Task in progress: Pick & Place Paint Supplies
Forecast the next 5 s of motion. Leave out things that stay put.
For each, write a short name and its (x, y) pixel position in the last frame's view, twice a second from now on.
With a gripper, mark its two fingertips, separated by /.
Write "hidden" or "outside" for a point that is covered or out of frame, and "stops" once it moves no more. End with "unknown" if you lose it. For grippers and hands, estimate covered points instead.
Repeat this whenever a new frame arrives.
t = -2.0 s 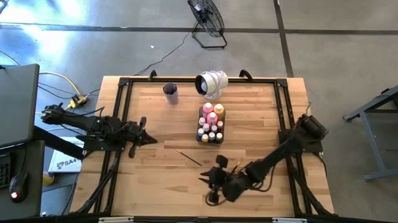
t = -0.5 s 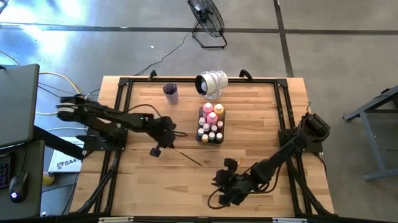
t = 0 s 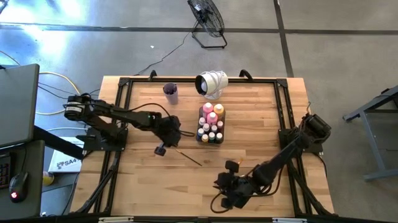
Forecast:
robot's left gripper: (177, 146)/(176, 147) (176, 145)/(174, 148) (176, 147)/(174, 151) (175, 148)/(174, 151) (173, 152)/(173, 152) (172, 155)/(172, 155) (174, 152)/(174, 152) (177, 154)/(177, 154) stops
robot's right gripper: (214, 185)/(214, 182) (214, 185)/(214, 182) (214, 185)/(214, 182) (213, 184)/(214, 181) (213, 184)/(214, 181) (213, 185)/(213, 182) (203, 180)/(204, 176) (200, 171)/(201, 164) (197, 162)/(198, 156) (199, 157)/(199, 151) (199, 155)/(199, 153)

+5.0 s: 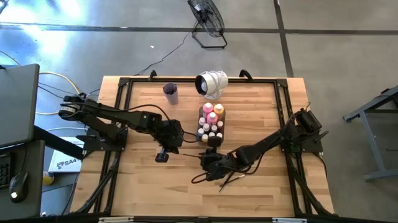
thin dark paintbrush: (194, 156) (194, 156) (197, 162) (198, 165) (200, 167) (201, 170) (201, 170) (201, 170) (202, 172) (202, 171) (203, 168)
robot's right gripper: (199, 155)/(199, 153) (199, 155)/(199, 155) (199, 156)/(199, 156) (206, 162)/(206, 162) (216, 162)/(216, 162) (220, 164)/(219, 160) (215, 163)/(215, 159) (216, 163)/(215, 160) (217, 165)/(217, 161) (220, 169)/(220, 165) (221, 169)/(221, 168)

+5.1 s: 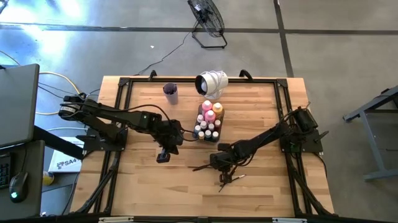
thin dark paintbrush: (203, 167) (206, 166) (207, 163) (202, 159) (200, 160) (198, 163) (198, 164) stops
robot's left gripper: (177, 154)/(177, 154) (177, 154)/(177, 154) (179, 153)/(179, 153) (185, 157)/(185, 157) (189, 155)/(189, 155) (189, 161)/(191, 165) (191, 164)/(194, 168) (189, 169)/(192, 173) stops
robot's right gripper: (221, 168)/(221, 168) (222, 166)/(222, 166) (224, 163)/(224, 163) (218, 157)/(218, 157) stops

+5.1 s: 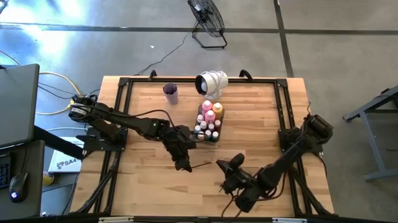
thin dark paintbrush: (197, 166) (198, 160) (208, 159) (213, 162) (211, 165) (212, 165) (213, 166) (215, 167) (216, 168) (213, 166) (213, 165)
robot's left gripper: (191, 171)/(191, 171) (194, 167)/(194, 167) (208, 162)/(208, 163) (217, 162)/(217, 163) (215, 169)/(215, 169) (217, 168)/(217, 169) (217, 169)/(217, 169) (218, 166)/(215, 172) (215, 163)/(210, 172) (217, 163)/(211, 172) (219, 162)/(214, 171)
robot's right gripper: (217, 160)/(218, 160) (225, 165)/(229, 160) (236, 168)/(238, 163) (220, 169)/(222, 163) (221, 170)/(223, 164) (215, 171)/(217, 164) (213, 166)/(213, 166) (213, 167)/(213, 167) (215, 170)/(215, 170) (210, 168)/(210, 167) (209, 166)/(209, 166)

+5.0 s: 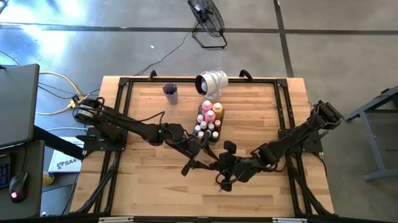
thin dark paintbrush: (213, 165) (212, 164) (213, 164) (213, 164) (214, 164) (215, 164) (201, 140) (186, 117) (176, 101) (174, 96) (171, 90)
robot's left gripper: (219, 162)/(214, 171) (222, 164)/(218, 171) (220, 166)/(220, 167) (220, 167)/(220, 167) (220, 166)/(220, 166) (219, 163)/(219, 163) (209, 138)/(209, 138) (195, 115)/(195, 115) (170, 93)/(170, 94) (166, 81)/(166, 81) (169, 82)/(169, 82)
robot's right gripper: (209, 166)/(209, 166) (209, 165)/(209, 165) (209, 166)/(209, 166) (210, 168)/(210, 167) (210, 170)/(210, 169) (209, 171)/(209, 165) (218, 161)/(219, 154) (224, 160)/(224, 153) (226, 161)/(227, 154) stops

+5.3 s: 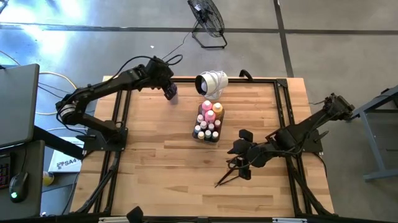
robot's left gripper: (172, 82)/(172, 82) (170, 77)/(174, 83) (163, 67)/(170, 73) (157, 75)/(162, 81) (163, 114)/(165, 124) (170, 138)/(170, 149) (172, 148)/(171, 159) stops
robot's right gripper: (227, 161)/(227, 154) (227, 161)/(227, 154) (227, 161)/(227, 154) (227, 161)/(227, 154) (229, 162)/(230, 155) (241, 166)/(241, 159) (244, 162)/(244, 158) (243, 158)/(242, 156) (245, 160)/(244, 158) (244, 160)/(244, 158) (240, 160)/(240, 158)

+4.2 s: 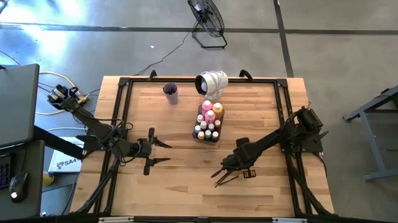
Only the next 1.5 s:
robot's right gripper: (245, 160)/(244, 158) (244, 160)/(243, 158) (242, 159)/(241, 157) (238, 156)/(237, 154)

